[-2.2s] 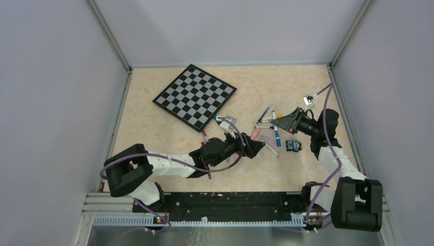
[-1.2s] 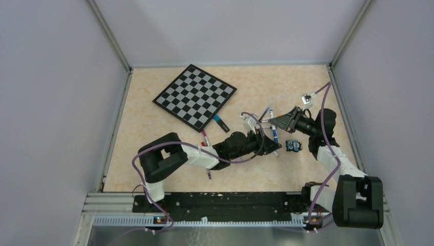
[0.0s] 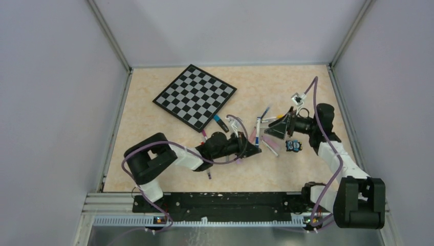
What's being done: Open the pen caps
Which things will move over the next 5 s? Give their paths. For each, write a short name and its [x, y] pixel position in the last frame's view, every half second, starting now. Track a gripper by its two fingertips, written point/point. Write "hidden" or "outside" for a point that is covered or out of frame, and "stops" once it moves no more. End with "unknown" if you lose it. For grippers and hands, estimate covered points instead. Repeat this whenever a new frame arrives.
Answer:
white marker with blue tip: [258, 130] [256, 138] [258, 146] [259, 153] [258, 154] [255, 147] [253, 145] stops
blue marker cap: [257, 143] [252, 149] [251, 156] [250, 162] [245, 157] [240, 144] [238, 139] hidden hidden hidden hidden
robot's left gripper: [261, 149]/[261, 149] [249, 161]/[249, 161] [248, 169]/[249, 169] [250, 168]/[250, 168] [238, 150]/[243, 156] [220, 140]/[227, 144] [234, 138]/[239, 140] [245, 137]/[246, 138] [244, 135]/[245, 135] [242, 135]/[242, 135] [210, 124]/[210, 123]
robot's right gripper: [265, 130]/[268, 125] [268, 143]/[265, 123] [261, 156]/[253, 146] [258, 155]/[255, 152] [259, 158]/[259, 156] [251, 149]/[251, 147] [248, 148]/[248, 146] [247, 148]/[247, 147] [247, 148]/[247, 147] [247, 149]/[247, 147] [247, 156]/[247, 155]

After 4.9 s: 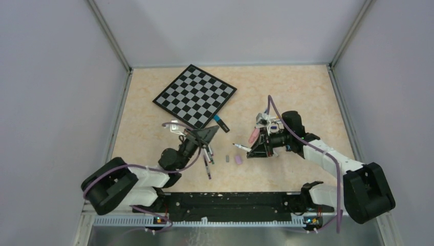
white marker with blue tip: [247, 148] [262, 133] [276, 133] [278, 138] [279, 143] stops
robot's left gripper: [218, 126]/[218, 126] [206, 129]/[206, 129] [213, 143]/[214, 143] [216, 146]/[216, 146] [219, 147]/[220, 147] [240, 150]/[241, 150] [247, 156]/[249, 157] [244, 158]/[246, 159] [240, 157]/[245, 158] [240, 155]/[245, 156] [218, 150]/[234, 155]
robot's right gripper: [247, 155]/[247, 153] [262, 138]/[262, 137] [277, 138]/[279, 137] [278, 142]/[280, 141] [277, 143]/[281, 141] [277, 137]/[281, 135] stops

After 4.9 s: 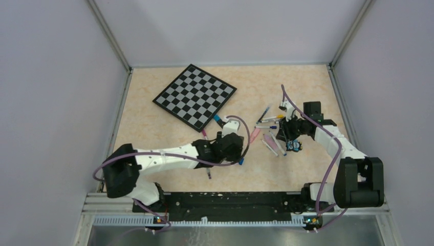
thin dark purple pen: [207, 166] [207, 166] [207, 166] [207, 166] [207, 166] [207, 166] [208, 166] [208, 166] [207, 166] [207, 166] [222, 156]
robot's left gripper: [228, 150]/[240, 153] [201, 151]/[218, 153] [194, 154]/[212, 155] [193, 156]/[212, 157] [195, 156]/[206, 155] [198, 160]/[203, 160] [198, 160]/[206, 159] [204, 160]/[209, 160] [206, 160]/[209, 159] [207, 161]/[207, 161] [208, 156]/[208, 156]

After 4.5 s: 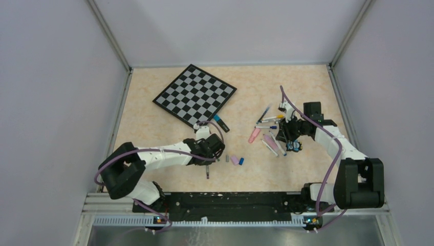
thin dark purple pen: [207, 166] [222, 156] [236, 146] [251, 136] [253, 140] [254, 144] [256, 148] [254, 147] [253, 146] [251, 148] [263, 141]
clear pen cap: hidden hidden hidden [251, 122] [252, 126] [252, 130] [253, 134] [252, 133] [252, 131] [233, 107] [222, 110]
robot's left gripper: [207, 161]/[207, 161] [209, 156]/[209, 156] [234, 137]/[234, 137] [252, 131]/[252, 131] [254, 131]/[256, 132] [243, 126]/[253, 133] [251, 133]/[256, 138] [255, 132]/[257, 135] [254, 130]/[254, 130] [229, 91]/[229, 91] [223, 107]/[223, 107]
robot's right gripper: [276, 138]/[280, 135] [270, 138]/[273, 135] [254, 146]/[254, 141] [251, 146]/[250, 141] [250, 143]/[250, 142] [252, 150]/[252, 150] [251, 153]/[251, 153] [251, 153]/[250, 153] [249, 153]/[249, 152] [246, 158]/[246, 157] [259, 141]/[260, 141]

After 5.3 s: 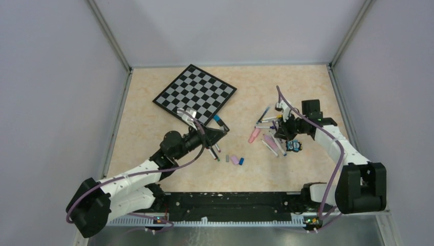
thin dark purple pen: [277, 131] [280, 133] [279, 138] [278, 140] [279, 141] [279, 141] [279, 141] [279, 141] [278, 142] stops
clear pen cap: [225, 132] [224, 145] [226, 149] [228, 152] hidden hidden hidden hidden hidden hidden [248, 161]
robot's left gripper: [226, 131]/[226, 131] [224, 144]/[224, 144] [225, 146]/[225, 146] [235, 159]/[235, 159] [244, 160]/[244, 160] [254, 162]/[254, 162] [251, 160]/[252, 161] [246, 160]/[250, 161] [246, 155]/[251, 158] [227, 151]/[239, 156] [206, 148]/[221, 149]
robot's right gripper: [275, 135]/[276, 134] [281, 141]/[282, 141] [281, 145]/[283, 144] [282, 144]/[284, 142] [282, 141]/[285, 138] [282, 139]/[286, 137] [282, 140]/[286, 137] [284, 140]/[286, 139] [285, 144]/[285, 144] [284, 145]/[284, 144] [281, 136]/[282, 135]

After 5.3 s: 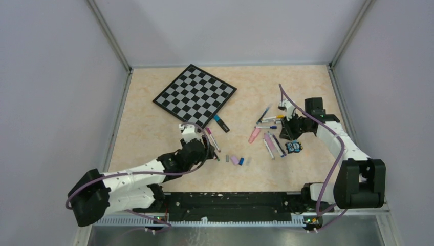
pink highlighter: [254, 135] [254, 135] [254, 135] [254, 135] [254, 135] [254, 135] [254, 135] [253, 135] [250, 135] [247, 136] [247, 142]
robot's left gripper: [200, 150]/[213, 148] [210, 141]/[225, 141] [210, 143]/[226, 146] [204, 147]/[219, 150] [204, 147]/[219, 150] [203, 147]/[218, 150] [203, 147]/[218, 150] [203, 149]/[217, 152] [207, 150]/[219, 152] [216, 151]/[224, 150] [233, 143]/[240, 141]
robot's right gripper: [280, 136]/[281, 135] [278, 136]/[282, 133] [270, 139]/[270, 125] [269, 131]/[268, 122] [261, 129]/[260, 125] [257, 137]/[253, 130] [256, 136]/[252, 131] [256, 137]/[252, 132] [251, 137]/[248, 134] [247, 137]/[246, 132] [246, 145]/[246, 140]

